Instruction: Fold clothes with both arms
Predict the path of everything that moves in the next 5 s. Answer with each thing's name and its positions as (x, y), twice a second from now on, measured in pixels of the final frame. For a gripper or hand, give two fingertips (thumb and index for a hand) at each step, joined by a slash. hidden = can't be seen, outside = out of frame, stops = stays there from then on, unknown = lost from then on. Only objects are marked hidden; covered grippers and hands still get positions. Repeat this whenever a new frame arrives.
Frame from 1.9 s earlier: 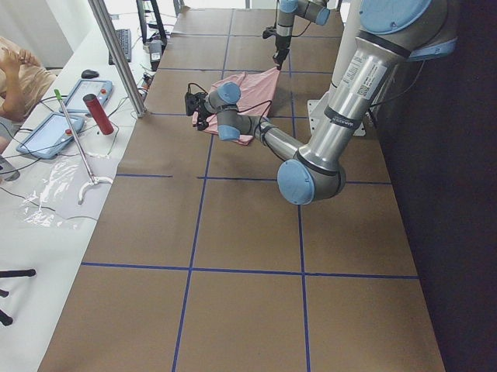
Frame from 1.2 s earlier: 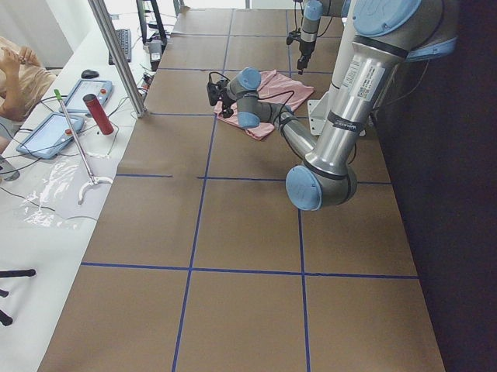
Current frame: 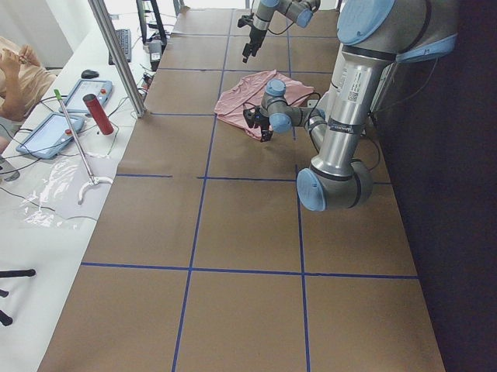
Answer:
pink shirt: (262, 103) (262, 103) (261, 103) (260, 103) (258, 104) (245, 109) (233, 115) (228, 117) stops
person's hand: (16, 56)/(6, 50) (16, 56)/(7, 50) (17, 56)/(11, 49) (21, 55)/(19, 48) (24, 55)/(27, 47) (25, 57)/(29, 50) (27, 60)/(31, 52) (28, 59)/(33, 52) (29, 57)/(34, 50) stops
robot's left gripper: (262, 141)/(256, 128) (265, 140)/(261, 131) (265, 140)/(261, 132) (264, 139)/(261, 134) (253, 136)/(253, 136) (211, 130)/(211, 130) (180, 126)/(180, 126) (187, 124)/(184, 112) (198, 119)/(196, 106) stops
robot's right gripper: (245, 63)/(253, 57) (245, 64)/(253, 58) (244, 64)/(253, 58) (244, 65)/(252, 60) (245, 67)/(253, 61) (244, 73)/(251, 68) (242, 76)/(250, 73) (242, 75)/(251, 73) (253, 84)/(260, 80) (264, 95)/(272, 91) (268, 103)/(275, 99)

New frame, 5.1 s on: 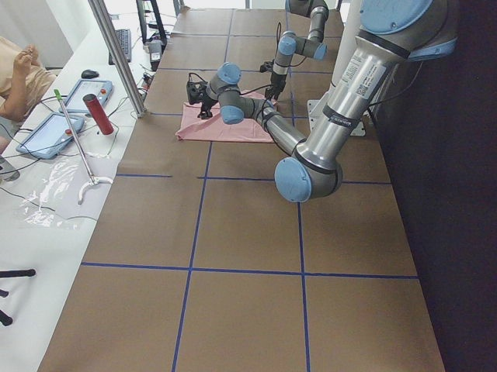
person's hand: (30, 54)/(33, 46) (25, 57)/(25, 49) (26, 58)/(22, 51) (31, 57)/(26, 52) (30, 57)/(25, 52) (30, 57)/(24, 52) (28, 58)/(26, 52) (26, 60)/(28, 53) stops
robot's left gripper: (199, 117)/(197, 104) (200, 117)/(198, 104) (200, 116)/(198, 103) (202, 115)/(199, 102) (243, 108)/(237, 96) (270, 132)/(263, 122) (276, 141)/(270, 133) (276, 143)/(271, 136) (277, 144)/(273, 139) (275, 137)/(275, 137) (276, 126)/(276, 126)
robot's right gripper: (269, 104)/(276, 100) (271, 106)/(277, 102) (273, 105)/(276, 104) (274, 104)/(274, 104) (273, 101)/(273, 101) (272, 101)/(273, 101) (271, 100)/(272, 100) (271, 100)/(272, 100) (271, 100)/(272, 100) (272, 100)/(272, 100) (275, 95)/(275, 95)

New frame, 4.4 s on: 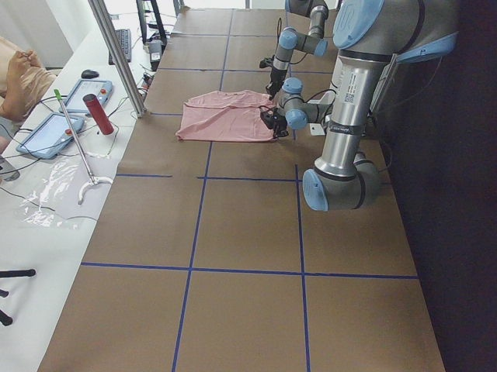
robot's left gripper: (275, 138)/(275, 138) (275, 129)/(275, 129) (278, 111)/(277, 110) (248, 109)/(248, 109) (229, 118)/(228, 118) (219, 122)/(219, 121) (208, 126)/(208, 126) (186, 132)/(185, 123) (182, 135)/(182, 118) (163, 173)/(172, 155) (156, 202)/(171, 179)
robot's right gripper: (272, 100)/(272, 100) (273, 97)/(274, 97) (279, 78)/(279, 78) (249, 75)/(249, 75) (229, 82)/(229, 82) (219, 87)/(219, 87) (211, 92)/(212, 92) (189, 89)/(196, 86) (185, 70)/(194, 66) (195, 31)/(200, 26) (207, 1)/outside

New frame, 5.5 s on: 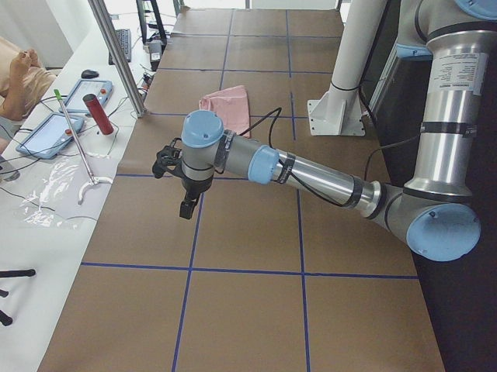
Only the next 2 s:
robot's left gripper: (188, 216)/(200, 191) (193, 215)/(205, 191) (209, 218)/(219, 193) (216, 237)/(222, 211) (216, 261)/(221, 233)
robot's right gripper: (221, 1)/outside (226, 3)/outside (232, 2)/outside (238, 4)/outside (238, 4)/outside

